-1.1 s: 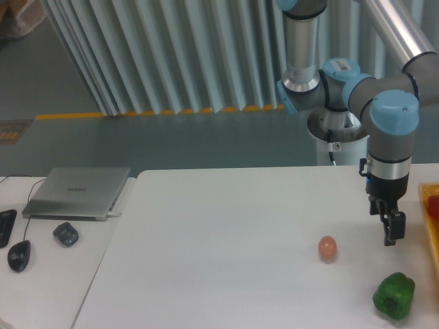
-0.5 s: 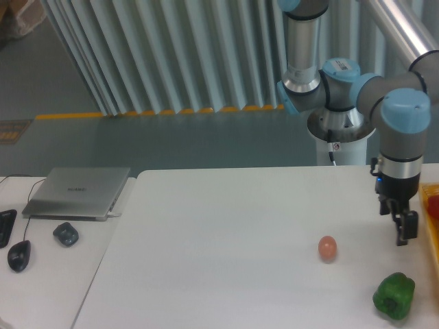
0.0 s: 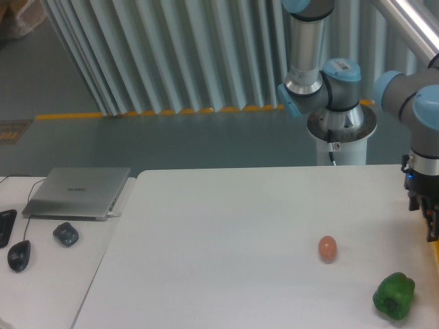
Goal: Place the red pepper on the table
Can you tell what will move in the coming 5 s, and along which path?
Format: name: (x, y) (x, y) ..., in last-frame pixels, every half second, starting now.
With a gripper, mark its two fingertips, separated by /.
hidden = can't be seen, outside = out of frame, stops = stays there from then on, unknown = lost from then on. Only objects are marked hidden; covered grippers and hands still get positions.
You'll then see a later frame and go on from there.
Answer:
red pepper: hidden (438, 207) (438, 207) (438, 207) (437, 210) (437, 210) (434, 207) (416, 215) (398, 228) (380, 241) (366, 251)
gripper: (430, 239)/(412, 211) outside/(438, 207) outside outside outside/(438, 193) outside outside (414, 219)/(408, 212) (383, 239)/(376, 231) (373, 251)/(367, 243) (383, 260)/(360, 232)

